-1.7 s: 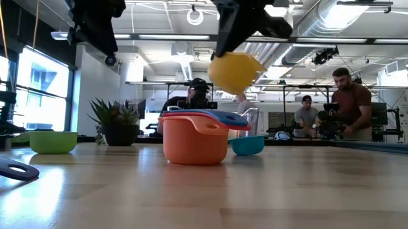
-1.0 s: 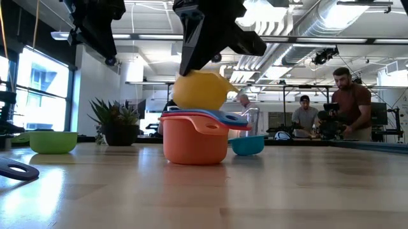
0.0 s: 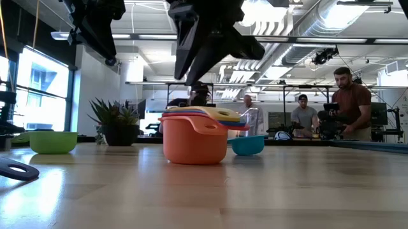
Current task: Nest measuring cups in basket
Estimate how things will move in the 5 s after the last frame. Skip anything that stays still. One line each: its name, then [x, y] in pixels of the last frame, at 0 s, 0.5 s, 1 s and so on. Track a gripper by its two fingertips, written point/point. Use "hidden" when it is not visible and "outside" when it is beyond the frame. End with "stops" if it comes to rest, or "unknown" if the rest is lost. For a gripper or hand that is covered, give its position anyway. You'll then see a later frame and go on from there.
green measuring cup: [50, 142] [50, 142] [50, 142] [50, 142] [50, 142] [48, 141] [55, 140] [69, 129] [80, 103] [81, 86] [86, 83]
robot's left gripper: [112, 59]/[115, 56] [94, 65]/[96, 62] [87, 65]/[91, 60] [72, 93]/[77, 88] [64, 122]/[68, 121] [58, 135]/[60, 136] [64, 139]/[64, 139] [77, 125]/[77, 125] [89, 104]/[89, 104] [91, 89]/[91, 89] [92, 88]/[92, 87]
robot's right gripper: [180, 80]/[188, 85] [189, 44]/[195, 47] [212, 24]/[215, 26] [238, 12]/[239, 14] [248, 12]/[249, 14] [248, 11]/[249, 14] [248, 12]/[249, 14] [247, 12]/[250, 14] [246, 5]/[249, 8] [258, 21]/[263, 24] [258, 48]/[264, 52]

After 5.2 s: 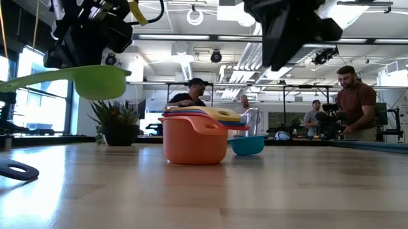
yellow measuring cup: [198, 124] [198, 124] [198, 124] [185, 124] [174, 125] stops
green measuring cup: [89, 81] [96, 85] [99, 88] [100, 91] [99, 91] [103, 85] [136, 67] [152, 69] [165, 88] [167, 101] [167, 105]
orange measuring cup: [195, 139] [195, 139] [195, 139] [186, 139] [177, 138] stops
red measuring cup: [198, 132] [198, 132] [198, 132] [186, 132] [175, 132] stops
blue measuring cup: [199, 128] [199, 128] [199, 128] [186, 128] [175, 129] stops
robot's left gripper: [94, 88]/[95, 88] [100, 90]/[100, 90] [105, 92]/[105, 92] [107, 94]/[107, 94] [106, 95]/[107, 95] [103, 93]/[103, 92] [131, 78]/[131, 77] [144, 78]/[144, 77] [155, 96]/[155, 96] [155, 100]/[158, 98] [156, 100]/[159, 98]
robot's right gripper: [266, 70]/[273, 74] [251, 103]/[259, 108] [237, 131]/[246, 137] [209, 130]/[219, 137] [180, 116]/[189, 124] [229, 100]/[237, 103] [234, 61]/[239, 62] [231, 66]/[234, 67] stops

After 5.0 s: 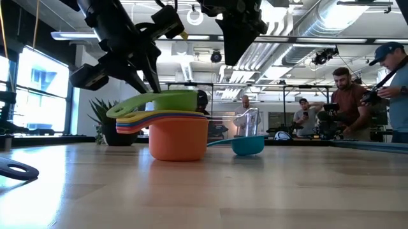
green measuring cup: [167, 105] [171, 122] stops
teal measuring cup: [245, 145] [245, 145] [245, 145] [245, 145] [245, 145] [245, 145] [243, 144] [238, 144] [234, 144] stops
robot's left gripper: [156, 100]/[159, 98] [158, 98]/[168, 91] [147, 82]/[154, 76] [104, 63]/[107, 58] [88, 60]/[89, 55] [89, 60]/[90, 55] stops
robot's right gripper: [229, 66]/[232, 67] [229, 66]/[232, 67] [241, 68]/[245, 69] [258, 97]/[265, 97] [250, 110]/[259, 111] [249, 123]/[264, 124] [255, 133]/[270, 134] [258, 138]/[273, 138] [248, 132]/[263, 134] [242, 131]/[256, 132] [243, 143]/[255, 144]

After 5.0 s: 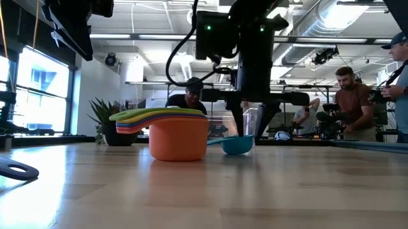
teal measuring cup: [234, 144] [239, 144] [214, 111] [189, 78] [172, 66] [170, 84] [168, 99] [169, 110] [170, 117] stops
robot's left gripper: [91, 60]/[91, 56] [93, 60]/[93, 56] [93, 60]/[93, 56] [92, 60]/[92, 56] [92, 60]/[92, 56] [92, 60]/[92, 56] [92, 60]/[92, 56] [92, 60]/[92, 56] [75, 54]/[75, 48] [19, 33]/[14, 23] outside
robot's right gripper: [243, 143]/[255, 144] [260, 142]/[261, 142] [259, 101]/[259, 101] [211, 67]/[211, 67] [190, 82]/[190, 82] [191, 106]/[191, 106] [192, 109]/[192, 109] [192, 108]/[199, 111] [199, 68]/[205, 72] [201, 49]/[206, 54] [202, 49]/[207, 53]

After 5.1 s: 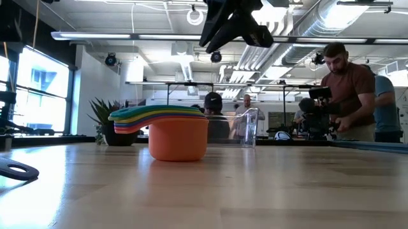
purple measuring cup: [9, 168] [9, 168] [9, 168] [8, 167] [7, 145] [12, 124] [15, 125] [18, 131] [20, 141] [22, 158] [23, 161]
robot's left gripper: outside outside outside outside outside outside [30, 125]/[30, 125] [42, 131]/[41, 131] [56, 132]/[48, 132] [66, 132]/[53, 132] [54, 80]/[44, 78]
robot's right gripper: [202, 48]/[207, 53] [203, 47]/[207, 53] [203, 47]/[207, 52] [206, 48]/[210, 54] [207, 49]/[211, 54] [205, 53]/[209, 58] [203, 58]/[208, 62] [203, 59]/[208, 63] [203, 58]/[208, 62] [203, 58]/[208, 62] [171, 26]/[175, 32]

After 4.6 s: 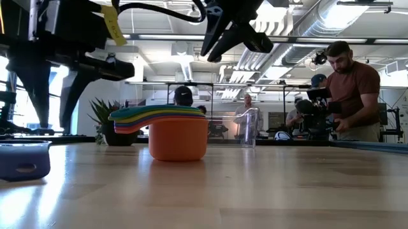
robot's left gripper: [65, 130]/[52, 130] [48, 62]/[38, 58] outside outside outside outside outside outside outside outside outside
robot's right gripper: [203, 57]/[208, 61] [160, 11]/[164, 18] outside outside [92, 9]/[101, 23] [56, 23]/[69, 36] [54, 55]/[68, 67] [26, 81]/[42, 93] [28, 107]/[43, 116] [33, 133]/[47, 140] [42, 141]/[55, 147]

